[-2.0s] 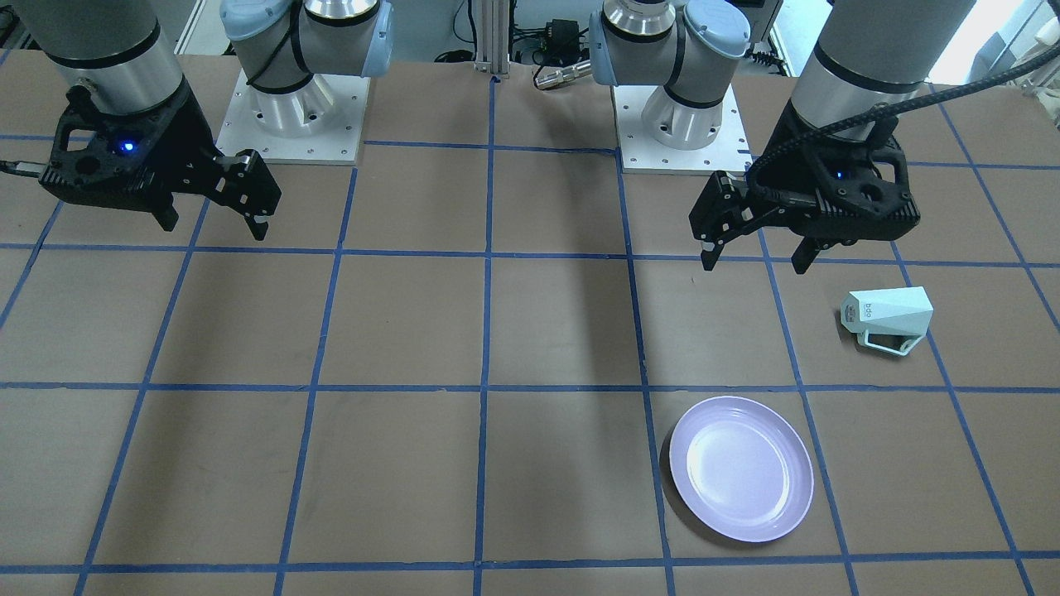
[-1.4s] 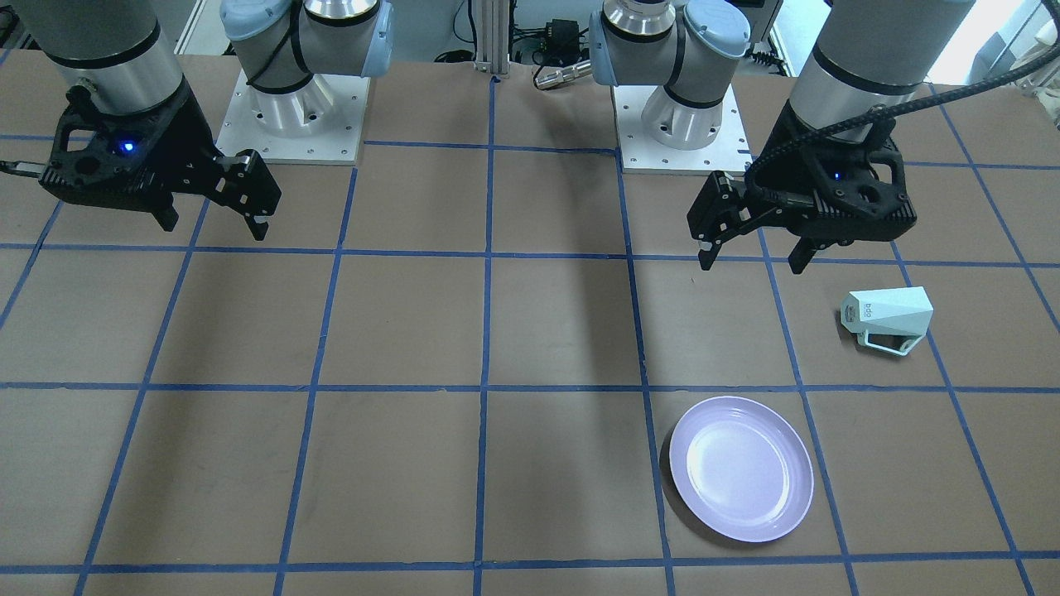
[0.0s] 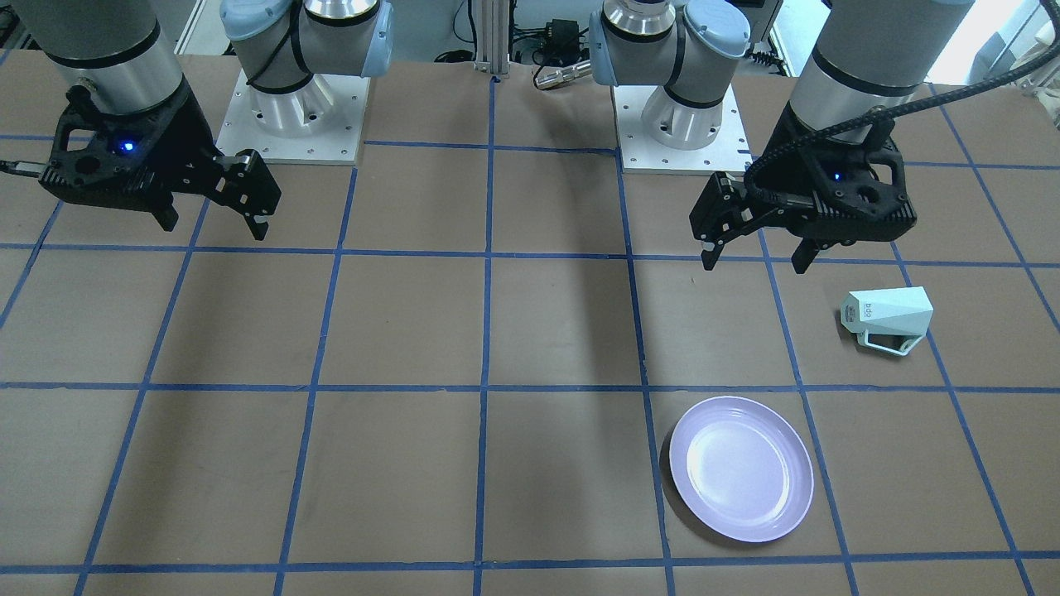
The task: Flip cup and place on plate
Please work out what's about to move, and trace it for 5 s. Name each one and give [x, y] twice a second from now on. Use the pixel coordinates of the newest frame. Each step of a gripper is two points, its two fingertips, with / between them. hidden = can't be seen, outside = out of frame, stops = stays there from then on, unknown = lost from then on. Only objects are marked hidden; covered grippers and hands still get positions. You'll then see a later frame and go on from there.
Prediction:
robot's left gripper: [790, 269]/[708, 266] [839, 265]/[759, 266] [907, 248]/[829, 247] [969, 224]/[895, 217] [1040, 213]/[974, 204] [1056, 222]/[1001, 213] [1039, 257]/[992, 247] [1018, 284]/[984, 273] [983, 296]/[962, 282] [962, 302]/[951, 286] [948, 303]/[944, 285]

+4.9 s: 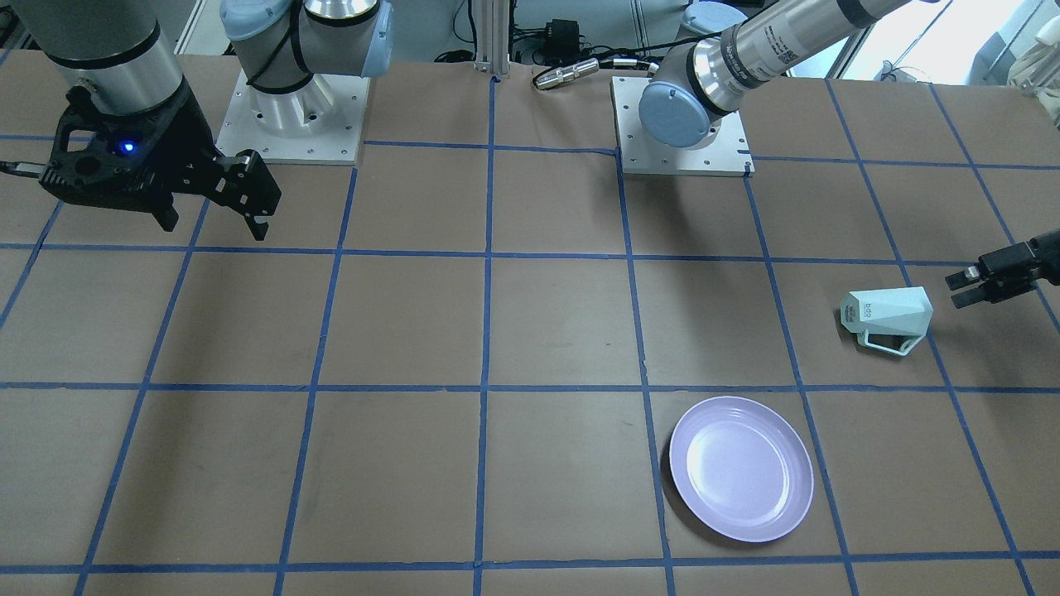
robot's left gripper: [953, 303]/[947, 286] [935, 304]/[937, 284] [921, 312]/[926, 288] [905, 311]/[914, 285] [896, 312]/[906, 286] [888, 313]/[898, 286] [884, 314]/[893, 287] [882, 313]/[889, 292] [882, 306]/[883, 304] stops

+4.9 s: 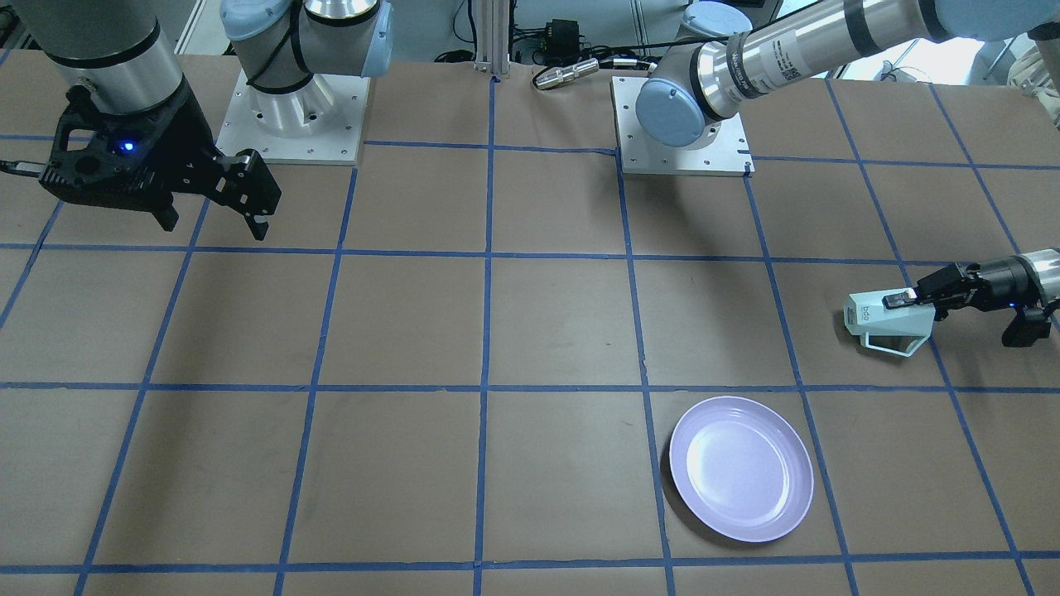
mint green faceted cup: [891, 318] [895, 317] [899, 317] [904, 316] [911, 311] [892, 324] [874, 337] [856, 352] [840, 383] [824, 414] [795, 439]
robot's left gripper: [883, 307]/[884, 304] [887, 306]/[887, 304] [887, 306]/[888, 305] [893, 303]/[894, 301] [896, 297]/[896, 295] [885, 299]/[884, 297] [857, 313]/[855, 311] [828, 337]/[825, 335] [801, 367]/[798, 366] [787, 396]/[783, 395] [764, 432]/[760, 431]

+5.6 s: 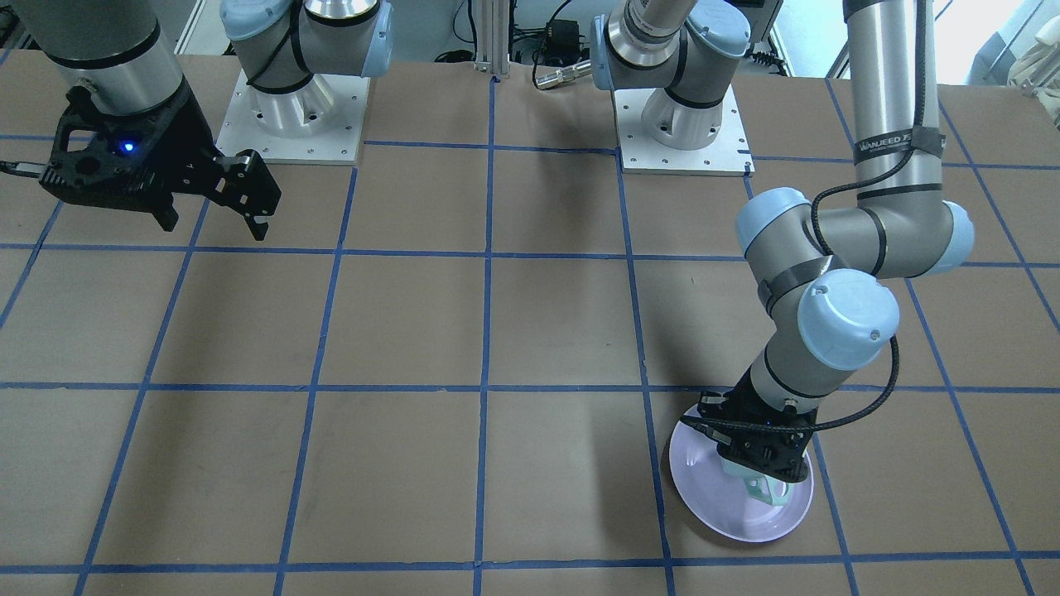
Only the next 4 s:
mint green faceted cup: [760, 467] [754, 463] [752, 459] [750, 455] [749, 451] stops
robot's left gripper: [730, 447]/[726, 445] [719, 444]/[715, 442] [716, 443]/[712, 441] [716, 441]/[710, 439] [745, 446]/[693, 426] [767, 425]/[697, 401] [764, 354]/[686, 334] [745, 261]/[663, 245] [739, 218]/[657, 206]

